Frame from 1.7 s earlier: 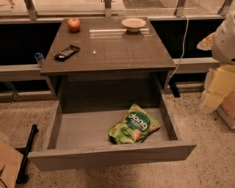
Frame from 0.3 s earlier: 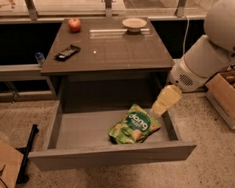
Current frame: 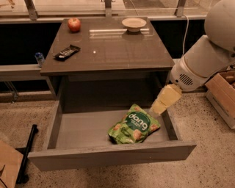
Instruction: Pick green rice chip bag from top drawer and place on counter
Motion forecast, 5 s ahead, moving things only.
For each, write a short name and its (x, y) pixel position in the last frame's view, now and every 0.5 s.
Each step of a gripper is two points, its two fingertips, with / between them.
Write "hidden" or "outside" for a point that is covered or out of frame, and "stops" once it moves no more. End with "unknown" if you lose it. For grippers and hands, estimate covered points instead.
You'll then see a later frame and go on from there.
green rice chip bag: (134, 125) (134, 125) (134, 125) (134, 125) (134, 126) (135, 125) (138, 125) (139, 125) stops
robot gripper with yellow fingers: (153, 115)/(176, 69) (137, 114)/(162, 77) (123, 121)/(148, 90) (115, 130)/(139, 103) (117, 137)/(140, 114) (122, 137)/(137, 123) (128, 134)/(136, 127) (135, 125)/(138, 122) (142, 106)/(145, 104) (139, 102)/(142, 98) (127, 109)/(141, 99)

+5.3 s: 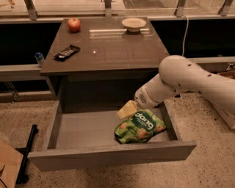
robot gripper with yellow fingers: (118, 116)/(140, 101) (113, 126)/(142, 104) (114, 133)/(140, 111) (116, 135)/(137, 118) (120, 135)/(133, 124) (123, 134)/(130, 127) stops

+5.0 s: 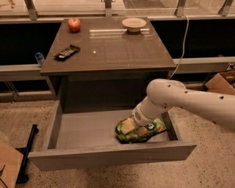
robot gripper with yellow fingers: (124, 133)/(129, 128) (121, 134)/(135, 123) (117, 136)/(141, 118) (120, 137)/(139, 122) (123, 137)/(137, 126) (125, 137)/(134, 128) (126, 137)/(132, 131) stops

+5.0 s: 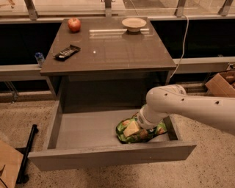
green rice chip bag: (141, 126) (140, 126) (138, 126) (138, 126) (138, 126) (139, 126) (142, 125) (140, 124) (139, 118) (138, 105) (135, 83)
robot gripper with yellow fingers: (126, 137)/(132, 131) (124, 135)/(136, 126) (120, 131)/(142, 116) (122, 131)/(143, 116) (124, 130)/(144, 116) (128, 129)/(141, 120) (134, 129)/(138, 124) (134, 126)/(138, 122) (135, 118)/(139, 114) (136, 102)/(140, 98) (135, 75)/(139, 71)

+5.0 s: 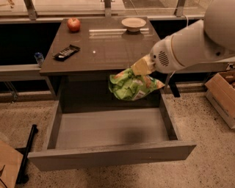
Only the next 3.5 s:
green rice chip bag: (135, 83) (130, 62) (123, 47) (121, 50) (119, 53) stops
robot gripper with yellow fingers: (135, 75)/(139, 71) (127, 51)/(131, 48) (120, 35)/(124, 33) (119, 37)/(122, 35) (117, 39)/(121, 36) (115, 39)/(122, 35) (109, 41)/(127, 32) (102, 44)/(132, 29)

